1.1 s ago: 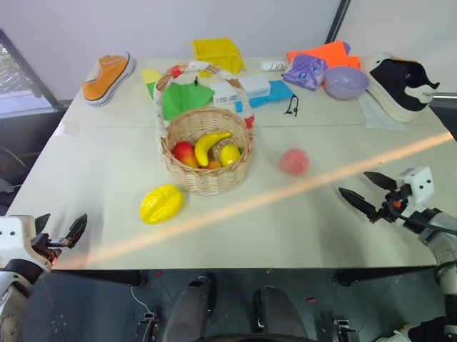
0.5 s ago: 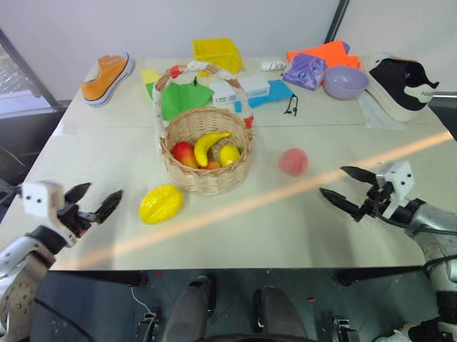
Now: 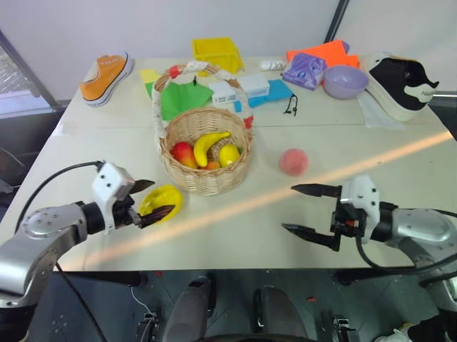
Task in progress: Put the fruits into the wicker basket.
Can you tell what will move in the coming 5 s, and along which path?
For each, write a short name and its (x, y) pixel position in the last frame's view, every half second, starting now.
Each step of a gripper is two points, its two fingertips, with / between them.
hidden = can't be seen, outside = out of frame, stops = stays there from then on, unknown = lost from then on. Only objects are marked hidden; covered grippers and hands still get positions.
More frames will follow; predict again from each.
yellow starfruit: (161, 204) (160, 203) (179, 150) (196, 135) (194, 130) (191, 130) (187, 130) (186, 130) (189, 129) (261, 118) (361, 110)
pink peach: (294, 162) (294, 162) (294, 162) (294, 162) (294, 161) (272, 154) (224, 144) (207, 137) (220, 132) (290, 130) (386, 129)
wicker fruit basket: (206, 139) (206, 139) (206, 139) (206, 139) (206, 139) (203, 139) (197, 140) (196, 140) (200, 137) (271, 125) (370, 118)
left gripper: (156, 182)/(176, 205) (156, 187)/(172, 204) (172, 133)/(191, 151) (194, 119)/(215, 144) (200, 137)/(220, 167) (178, 148)/(200, 175) (141, 147)/(167, 169) (144, 143)/(170, 166) (149, 138)/(176, 161) (172, 136)/(197, 158) (198, 138)/(220, 162)
right gripper: (290, 187)/(281, 224) (271, 191)/(263, 229) (272, 177)/(262, 213) (285, 159)/(268, 186) (300, 144)/(280, 158) (276, 137)/(261, 153) (222, 116)/(207, 146) (219, 99)/(195, 130) (251, 94)/(232, 112) (315, 110)/(307, 115) (415, 123)/(405, 126)

